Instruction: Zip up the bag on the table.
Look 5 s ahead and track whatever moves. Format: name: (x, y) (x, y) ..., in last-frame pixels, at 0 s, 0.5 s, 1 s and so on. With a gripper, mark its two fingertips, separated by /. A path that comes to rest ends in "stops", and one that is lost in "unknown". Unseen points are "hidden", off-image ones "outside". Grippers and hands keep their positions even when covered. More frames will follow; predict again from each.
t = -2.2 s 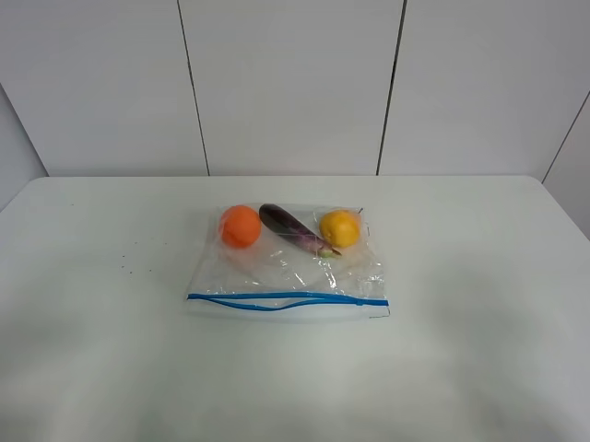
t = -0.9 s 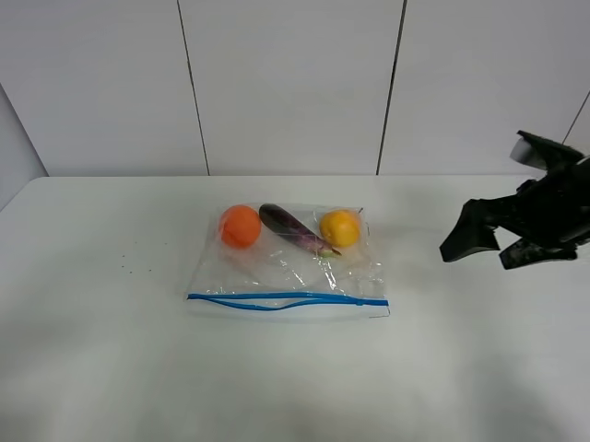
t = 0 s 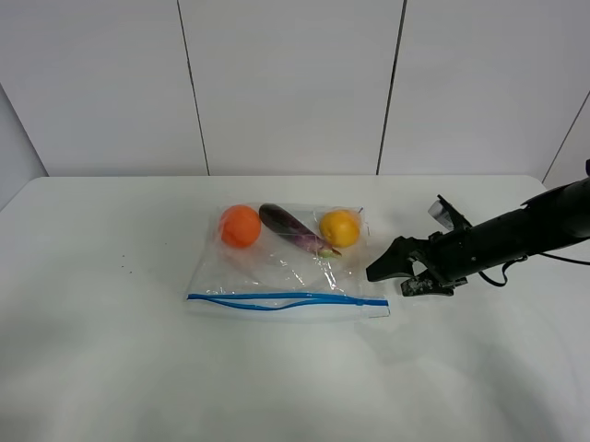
clear zip bag with blue zipper: (289, 259) (288, 259) (286, 256) (283, 253) (284, 256) (282, 252) (278, 243) (276, 237) stops
orange: (240, 227) (240, 226) (240, 223) (241, 219) (243, 220) (244, 218) (245, 215) stops
right gripper: (368, 278)/(403, 292) (353, 269)/(382, 285) (351, 280)/(372, 292) (361, 289)/(365, 293) (359, 291)/(363, 295) (354, 283)/(357, 289) (349, 268)/(352, 275) (348, 259)/(351, 266) (348, 258)/(351, 265) (348, 256)/(350, 263) (347, 253)/(349, 261)

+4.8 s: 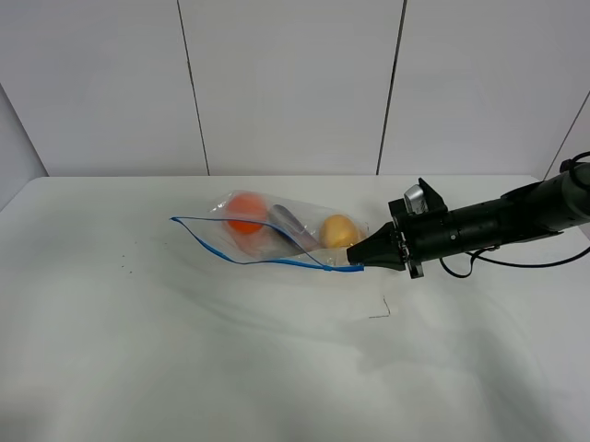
clear zip bag with blue zipper: (276, 233) (276, 232) (276, 231) (276, 229) (276, 226) (276, 224) stops
left gripper: outside outside (103, 218)/(73, 172) (192, 226)/(166, 175) (270, 251)/(247, 203) (305, 257)/(286, 211) (322, 261)/(315, 217) (325, 259)/(325, 222) (324, 252)/(323, 227) (328, 247)/(326, 231) (329, 244)/(328, 234)
right gripper: (347, 253)/(349, 262) (347, 252)/(349, 261) (346, 250)/(349, 258) (345, 248)/(348, 255) (345, 242)/(347, 249) (344, 238)/(347, 245) (344, 235)/(347, 243) stops

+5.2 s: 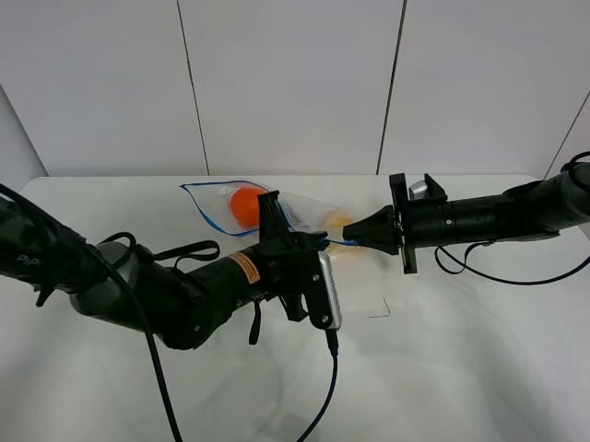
orange: (251, 207) (247, 206) (241, 208) (237, 211) stops
purple eggplant: (294, 226) (292, 226) (287, 227) (283, 227) stops
yellow pear: (340, 232) (337, 234) (332, 234) (329, 233) stops
left gripper: (330, 242)/(328, 235) (287, 235)/(284, 228) (229, 222)/(226, 214) (192, 214)/(189, 208) (173, 210)/(170, 205) (170, 211)/(167, 205) (167, 212)/(161, 205) (170, 236)/(131, 210) (161, 247)/(123, 222) (152, 247)/(128, 230) (141, 232)/(110, 227)

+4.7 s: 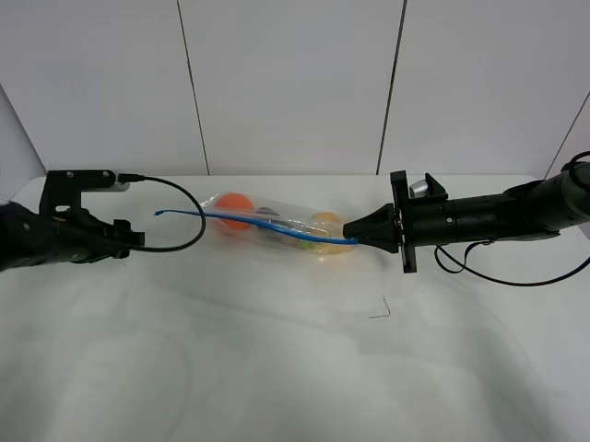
left gripper: (145, 239)/(124, 225) (139, 228)/(99, 229) (118, 251)/(68, 255) (99, 274)/(43, 278) (55, 319)/(0, 325) (11, 399)/(0, 407) (0, 410)/(0, 424) outside outside outside outside
right gripper: (343, 227)/(345, 235) (343, 227)/(345, 234) (343, 226)/(345, 233) (343, 225)/(345, 232) (343, 225)/(345, 232) (343, 225)/(345, 232) (343, 225)/(345, 232) (343, 225)/(345, 232) (343, 225)/(345, 232) (343, 225)/(345, 232) (340, 217)/(350, 246)

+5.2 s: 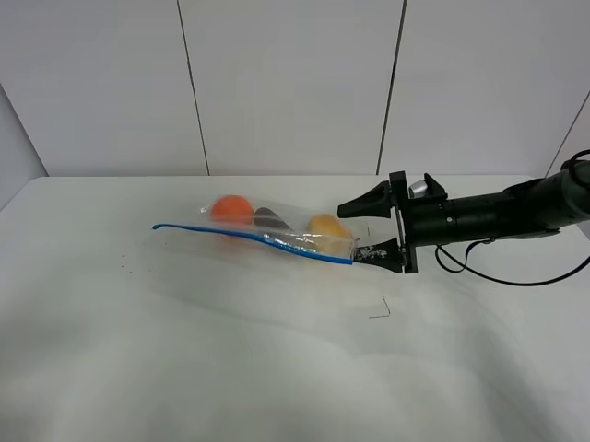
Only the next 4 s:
clear zip bag with blue zipper: (267, 231) (262, 260) (261, 273) stops
orange: (231, 215) (227, 223) (225, 228) stops
purple eggplant: (280, 230) (279, 240) (279, 246) stops
yellow pear: (328, 235) (328, 243) (328, 249) stops
right gripper: (338, 212)/(353, 255) (374, 210)/(414, 231) (431, 192)/(489, 189) (473, 251)/(542, 243) (518, 343)/(584, 352) outside outside outside outside

